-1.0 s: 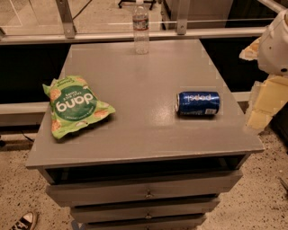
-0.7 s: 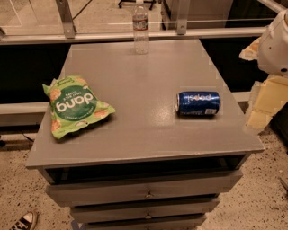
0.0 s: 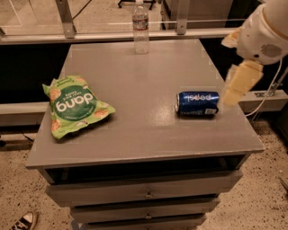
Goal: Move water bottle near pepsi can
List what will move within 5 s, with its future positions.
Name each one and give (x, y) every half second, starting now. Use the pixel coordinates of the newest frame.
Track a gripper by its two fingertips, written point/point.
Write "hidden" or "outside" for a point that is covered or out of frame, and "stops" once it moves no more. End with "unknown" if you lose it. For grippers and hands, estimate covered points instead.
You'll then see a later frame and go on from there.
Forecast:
clear plastic water bottle: (141, 27) (141, 27) (141, 27) (141, 27) (141, 27) (141, 27) (141, 27) (140, 27) (138, 27) (144, 25) (150, 21)
white robot gripper with yellow fingers: (226, 105)/(223, 42) (197, 80)/(204, 25) (180, 66)/(192, 18) (172, 64)/(187, 18) (153, 55)/(176, 17) (138, 45)/(166, 15) (127, 38)/(154, 15) (123, 35)/(144, 17) (128, 31)/(136, 22) (135, 28)/(142, 20) (140, 25)/(148, 17)

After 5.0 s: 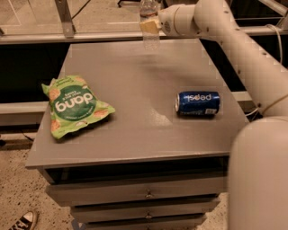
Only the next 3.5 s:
clear plastic water bottle: (150, 21) (163, 34) (178, 43) (190, 51) (196, 59) (194, 65) (193, 67) (193, 67)
white robot gripper with yellow fingers: (140, 25)/(148, 17) (154, 38)/(160, 27) (169, 49)/(175, 36) (181, 57)/(187, 44) (186, 64)/(191, 50) (184, 73)/(193, 55) (184, 89)/(201, 54) (205, 91)/(222, 53)

